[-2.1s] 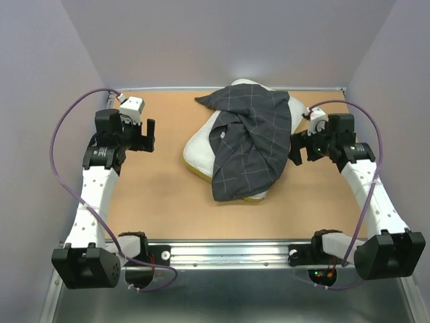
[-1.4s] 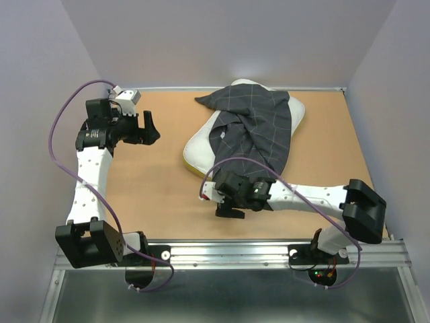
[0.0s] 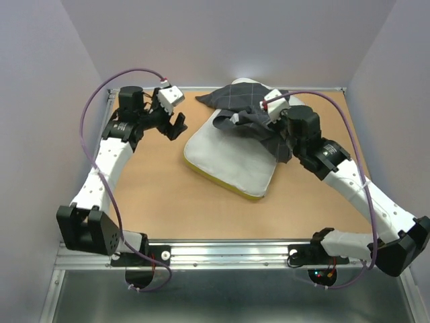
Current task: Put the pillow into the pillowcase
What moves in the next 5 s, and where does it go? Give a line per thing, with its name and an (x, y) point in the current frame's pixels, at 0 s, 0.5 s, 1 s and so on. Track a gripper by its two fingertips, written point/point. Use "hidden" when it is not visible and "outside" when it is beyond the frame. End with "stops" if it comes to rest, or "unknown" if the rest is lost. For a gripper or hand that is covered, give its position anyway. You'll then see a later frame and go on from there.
dark checked pillowcase: (253, 114) (259, 117) (260, 116) (246, 94) (180, 61) (128, 85) (145, 104) (161, 71) (159, 116) (164, 138) (160, 145)
robot's left gripper: (174, 110)/(187, 127) (216, 108)/(220, 127) (241, 116)/(241, 125) (211, 75)/(211, 75) outside (35, 13)/(35, 13) (90, 22)/(90, 22) outside (91, 117)/(91, 117) (87, 171)/(91, 175) (126, 135)/(134, 157)
robot's right gripper: (283, 117)/(283, 117) (307, 125)/(307, 125) (307, 126)/(307, 126) (312, 85)/(312, 85) (246, 14)/(246, 14) (206, 22)/(206, 22) (200, 53)/(200, 53) outside (198, 124)/(198, 124) (204, 168)/(205, 148) (232, 136)/(244, 125)

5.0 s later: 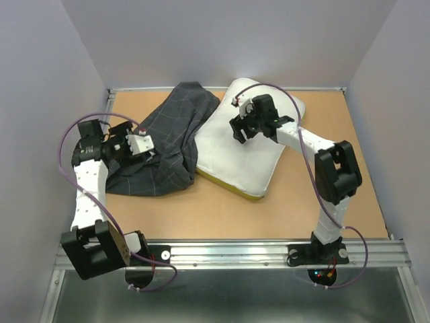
white pillow with yellow edge: (247, 139) (272, 139) (301, 155) (296, 156) (296, 156) (296, 156) (295, 156) (295, 156) (295, 156) (294, 156) (287, 155)
dark checked pillowcase: (160, 145) (169, 145) (172, 148) (162, 150) (146, 152) (146, 152) (169, 147) (188, 140) stops
robot's left gripper: (129, 133)/(137, 154) (146, 100)/(159, 116) (181, 109)/(188, 121) (135, 110)/(144, 115) (125, 131)/(142, 136) (121, 130)/(137, 137) (130, 146)/(143, 154) (178, 124)/(190, 135) (186, 126)/(200, 135) (186, 130)/(200, 139) (188, 132)/(200, 137)
robot's right gripper: (233, 137)/(244, 127) (263, 147)/(274, 140) (285, 159)/(297, 152) (236, 144)/(244, 139) (196, 158)/(207, 151) (189, 172)/(190, 171) (230, 129)/(236, 121) (248, 122)/(262, 107) (297, 174)/(304, 153) (295, 179)/(287, 158) (279, 163)/(279, 163)

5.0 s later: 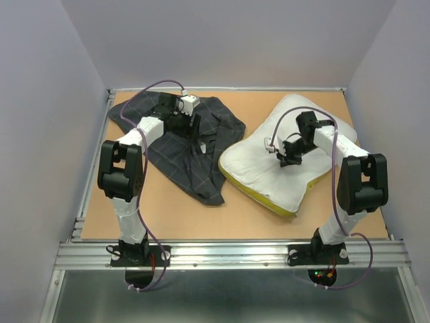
white pillow with yellow edge: (288, 155) (282, 152) (277, 154) (269, 146) (266, 131) (268, 131) (268, 131) (269, 132) (270, 132) (271, 130) (266, 134)
dark checked pillowcase: (188, 140) (187, 140) (185, 139) (181, 135) (174, 127) (173, 120) (173, 120) (174, 120) (175, 121) (177, 123) (175, 126)
robot's left gripper: (187, 132)/(200, 137) (199, 132)/(199, 132) (218, 124)/(218, 124) (216, 134)/(216, 134) (209, 129)/(218, 137) (188, 153)/(204, 158) (200, 146)/(213, 147) (202, 145)/(208, 145) (213, 150)/(213, 150) (240, 160)/(240, 160) (233, 173)/(233, 173)
robot's right gripper: (280, 165)/(280, 165) (277, 152)/(277, 152) (269, 157)/(269, 157) (257, 142)/(257, 142) (250, 128)/(250, 128) (249, 128)/(249, 128) (249, 128)/(249, 128) (250, 128)/(250, 128) (251, 130)/(251, 130) (248, 131)/(248, 131) (237, 136)/(238, 136)

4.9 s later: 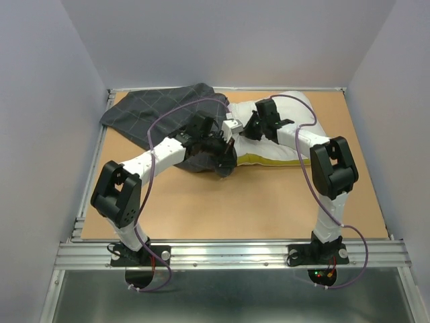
white pillow with yellow edge: (268, 131) (259, 141) (259, 141) (258, 141) (252, 142) (248, 144) stops
dark checked pillowcase: (176, 124) (170, 130) (169, 129) (169, 128) (165, 128) (163, 128) (169, 124) (173, 119) (174, 116) (176, 113) (176, 112)
robot's left gripper: (238, 165)/(238, 165) (218, 178)/(219, 179) (206, 119)/(220, 133) (216, 87)/(229, 96) (211, 97)/(218, 102) (214, 106)/(214, 106) (257, 118)/(259, 120) (172, 79)/(190, 85) (143, 136)/(161, 138) (164, 152)/(176, 156) (171, 148)/(182, 152)
robot's right gripper: (239, 133)/(239, 133) (228, 139)/(238, 147) (264, 129)/(282, 123) (271, 139)/(289, 131) (265, 144)/(273, 140) (264, 148)/(270, 144) (266, 153)/(271, 150) (243, 155)/(257, 142) (218, 177)/(226, 158) (219, 157)/(219, 157) (218, 154)/(218, 153)

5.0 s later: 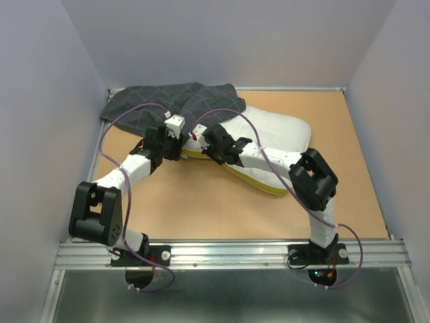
white pillow with yellow edge: (247, 145) (245, 138) (231, 132) (228, 138) (228, 147) (228, 156) (226, 166) (225, 175) (227, 176) (232, 173) (235, 168)
dark checked pillowcase: (176, 112) (173, 112) (161, 119) (159, 125) (160, 131) (159, 134) (157, 134) (156, 135) (161, 134) (180, 130) (182, 129)
robot's left gripper: (172, 148)/(180, 151) (200, 150)/(200, 150) (209, 154)/(209, 154) (199, 126)/(206, 135) (198, 117)/(207, 122) (194, 143)/(201, 148) (214, 99)/(224, 108) (217, 124)/(223, 129) (240, 130)/(240, 130) (262, 130)/(262, 130) (203, 101)/(218, 107)
robot's right gripper: (218, 154)/(218, 153) (215, 142)/(215, 142) (205, 139)/(207, 139) (244, 120)/(261, 118) (236, 135)/(249, 133) (237, 158)/(250, 152) (254, 148)/(270, 145) (258, 149)/(258, 149) (257, 147)/(257, 147) (260, 141)/(260, 141) (263, 136)/(280, 133)

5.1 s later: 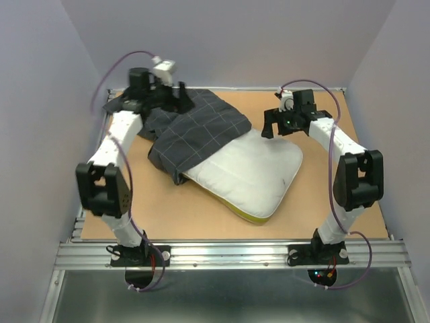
white pillow with yellow edge: (236, 168) (236, 168) (237, 166) (238, 162) (237, 159) (236, 157) (235, 152) (222, 150) (216, 157) (233, 162) (230, 165)
dark checked pillowcase: (183, 129) (183, 129) (182, 125) (180, 119) (180, 117) (179, 115) (174, 116) (162, 110) (173, 108) (203, 123) (204, 121)
robot's left gripper: (182, 101)/(198, 106) (144, 150)/(163, 161) (155, 168)/(169, 184) (175, 161)/(188, 172) (166, 161)/(179, 171) (168, 150)/(183, 160) (211, 155)/(211, 155) (219, 138)/(219, 138) (241, 100)/(245, 107) (202, 114)/(213, 122) (188, 150)/(194, 160)
robot's right gripper: (261, 135)/(278, 131) (213, 192)/(224, 173) (218, 182)/(219, 181) (214, 178)/(215, 177) (213, 167)/(214, 166) (212, 167)/(214, 165) (207, 156)/(208, 155) (200, 140)/(202, 140) (227, 109)/(227, 110) (258, 141)/(269, 147) (279, 152)/(295, 148)

